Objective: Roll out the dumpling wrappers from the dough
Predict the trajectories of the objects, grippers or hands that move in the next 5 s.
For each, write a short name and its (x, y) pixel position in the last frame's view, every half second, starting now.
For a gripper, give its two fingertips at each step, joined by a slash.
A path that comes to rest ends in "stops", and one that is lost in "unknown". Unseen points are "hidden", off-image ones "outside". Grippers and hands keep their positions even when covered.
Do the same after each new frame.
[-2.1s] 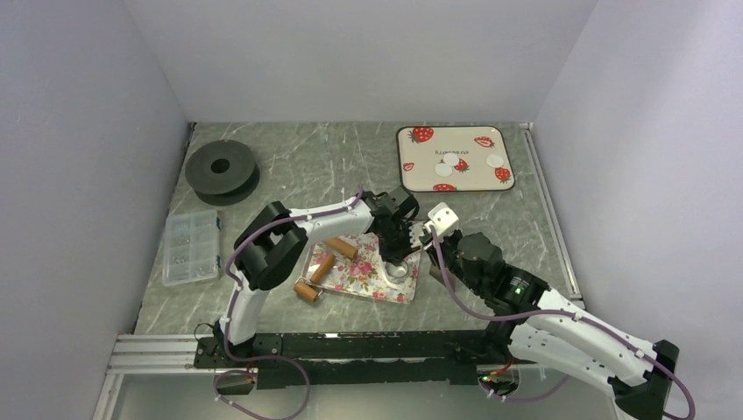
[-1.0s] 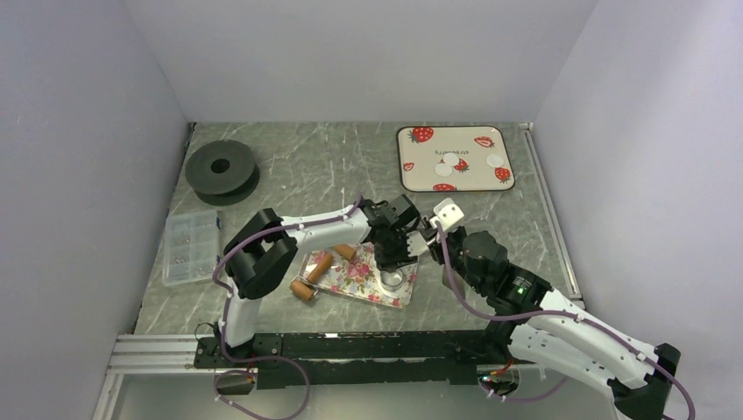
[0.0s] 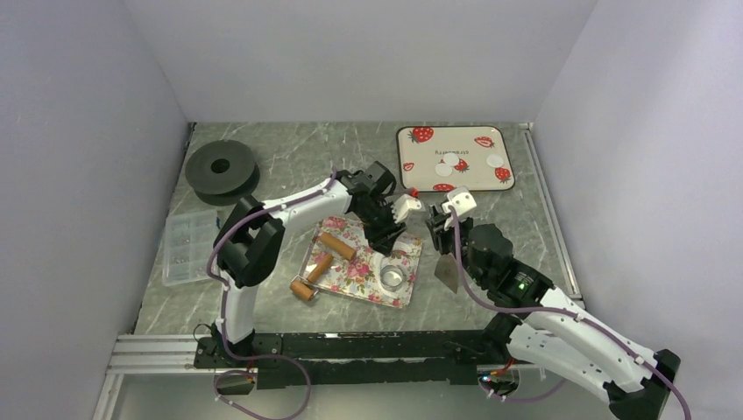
robot's left gripper: (388, 246)/(390, 255) (385, 242)/(387, 250) (394, 263)/(394, 273) (395, 266)/(394, 277) (395, 266)/(394, 274) (394, 271)/(393, 273) (393, 270)/(393, 274) (393, 271)/(393, 273) (394, 273)/(394, 273) (395, 282)/(395, 282) (397, 282)/(397, 282)
robot's right gripper: (428, 218)/(437, 213) (415, 214)/(423, 208) (420, 221)/(427, 215) (423, 226)/(431, 220) (424, 229)/(431, 224) (427, 231)/(435, 225) stops

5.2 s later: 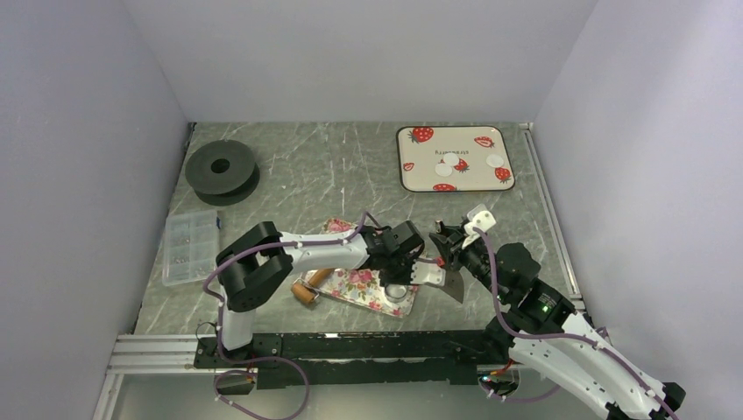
floral tray: (366, 268) (366, 268) (367, 267) (367, 270) (363, 262) (360, 253) (361, 253) (353, 240) stops
wooden dough roller: (324, 271) (324, 271) (325, 272) (324, 272) (322, 268) (320, 262) (320, 261) (313, 254) stops
metal ring cutter: (396, 291) (395, 292) (398, 286) (396, 288) (394, 275) (392, 264) (393, 264) (385, 242) stops
white dough sheet: (394, 289) (394, 290) (396, 285) (394, 288) (392, 275) (389, 263) (390, 263) (382, 244) stops
metal scraper: (449, 268) (450, 268) (454, 266) (452, 267) (453, 267) (453, 267) (453, 267) (443, 263) (409, 252) (374, 249) (362, 249)
robot's left gripper: (400, 283)/(400, 283) (399, 284)/(399, 284) (406, 276)/(406, 276) (395, 275)/(395, 275) (403, 282)/(403, 282) (394, 253)/(394, 253) (397, 258)/(397, 258) (387, 235)/(387, 235) stops
robot's right gripper: (431, 232)/(439, 227) (432, 232)/(440, 226) (439, 230)/(447, 225) (436, 231)/(444, 226) (436, 231)/(444, 226) (437, 231)/(445, 225) (437, 231)/(445, 225) (431, 231)/(439, 226) (389, 231)/(395, 222) (350, 248)/(354, 239) (339, 246)/(343, 237)

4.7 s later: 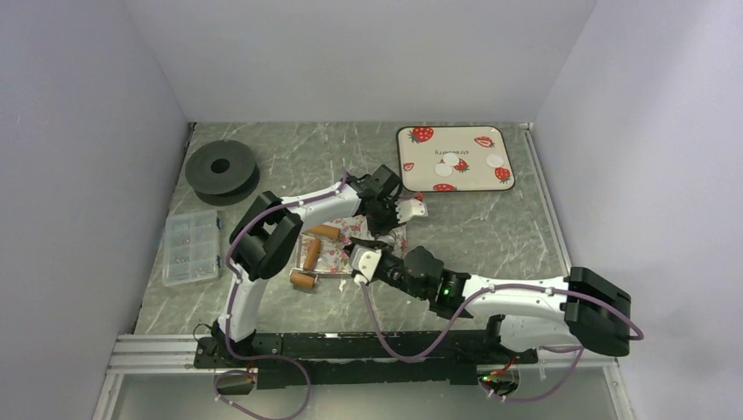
metal scraper: (368, 247) (357, 251) (351, 254) (351, 260) (352, 262) (364, 248) (366, 246) (361, 251) (366, 256) stops
robot's right gripper: (344, 248)/(348, 239) (334, 251)/(337, 242) (331, 253)/(333, 245) (334, 257)/(336, 250) (329, 264)/(333, 254) (339, 247)/(344, 238) (344, 242)/(348, 234) (343, 251)/(346, 243) (346, 255)/(349, 246) (354, 245)/(359, 236) (355, 245)/(359, 237)

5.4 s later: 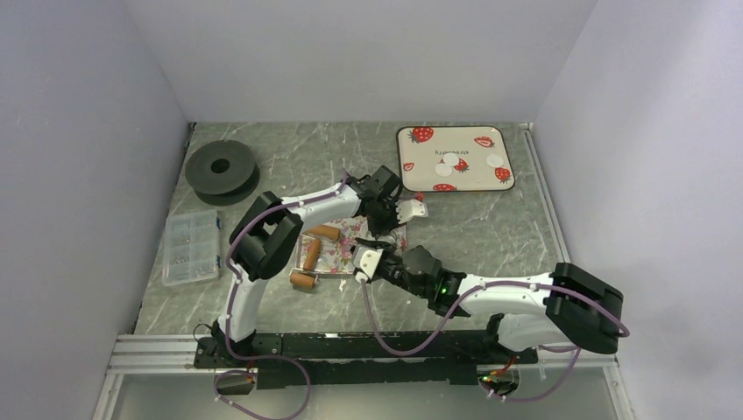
metal scraper: (369, 248) (372, 249) (365, 256) (381, 252) (403, 262) (408, 269) (415, 268) (419, 257) (410, 243) (406, 244) (403, 242)
robot's right gripper: (350, 249)/(353, 241) (353, 244)/(358, 236) (344, 252)/(348, 243) (360, 237)/(366, 229) (392, 233)/(399, 226) (398, 235)/(406, 230) (411, 231)/(419, 228) (423, 219)/(431, 218) (426, 202)/(434, 202) (418, 203)/(426, 203) (414, 200)/(422, 201)

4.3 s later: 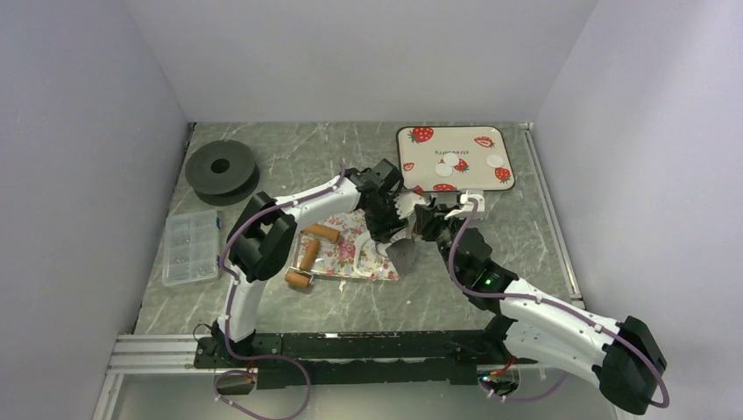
metal scraper: (406, 245) (404, 242) (402, 240) (400, 237) (397, 243) (406, 242) (417, 239) (426, 243) stops
robot's left gripper: (384, 230)/(387, 242) (383, 237)/(386, 248) (381, 237)/(385, 247) (379, 236)/(383, 246) (379, 229)/(384, 239) (376, 228)/(380, 237) (380, 236)/(383, 246) (382, 249)/(382, 249) (388, 244)/(388, 244) (381, 226)/(381, 226) (384, 239)/(384, 239)
robot's right gripper: (418, 203)/(426, 204) (416, 203)/(424, 203) (411, 197)/(419, 197) (405, 195)/(414, 194) (397, 202)/(405, 201) (410, 198)/(418, 197) (423, 196)/(432, 195) (431, 202)/(440, 202) (436, 205)/(445, 205) (424, 205)/(432, 205) (430, 205)/(438, 204)

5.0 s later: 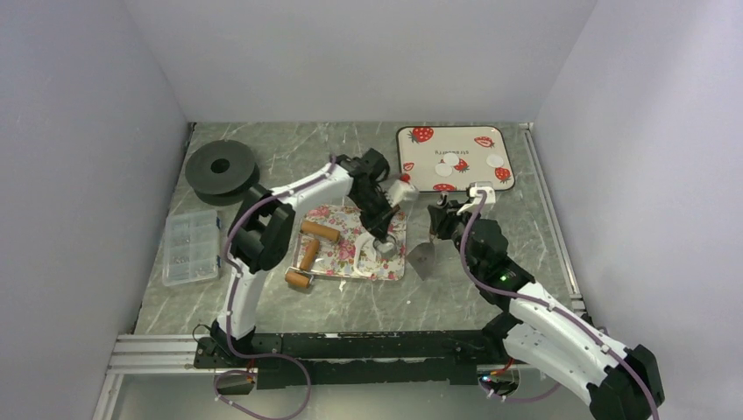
metal ring cutter: (387, 247) (391, 267) (390, 260) (388, 256) (385, 254) (382, 258) (382, 258) (382, 258) (382, 258) (379, 259) (375, 258)
metal scraper: (425, 246) (435, 245) (435, 245) (435, 240) (434, 235) (433, 233) (433, 232) (433, 232) (435, 234) (434, 234) (426, 231)
robot's left gripper: (385, 241)/(385, 241) (390, 262)/(390, 262) (388, 254)/(388, 254) (387, 249)/(387, 249) (386, 245)/(386, 248) (389, 237)/(388, 248) (367, 221)/(373, 233) (373, 240)/(378, 248) (377, 251)/(378, 252) (381, 254)/(381, 255) (373, 244)/(373, 245)
robot's right gripper: (432, 204)/(440, 204) (444, 204)/(452, 204) (442, 204)/(450, 204) (441, 195)/(450, 194) (436, 194)/(445, 193) (433, 191)/(442, 190) (432, 192)/(441, 190) (434, 192)/(443, 190) (436, 194)/(445, 192) (435, 195)/(444, 193) (424, 191)/(432, 189)

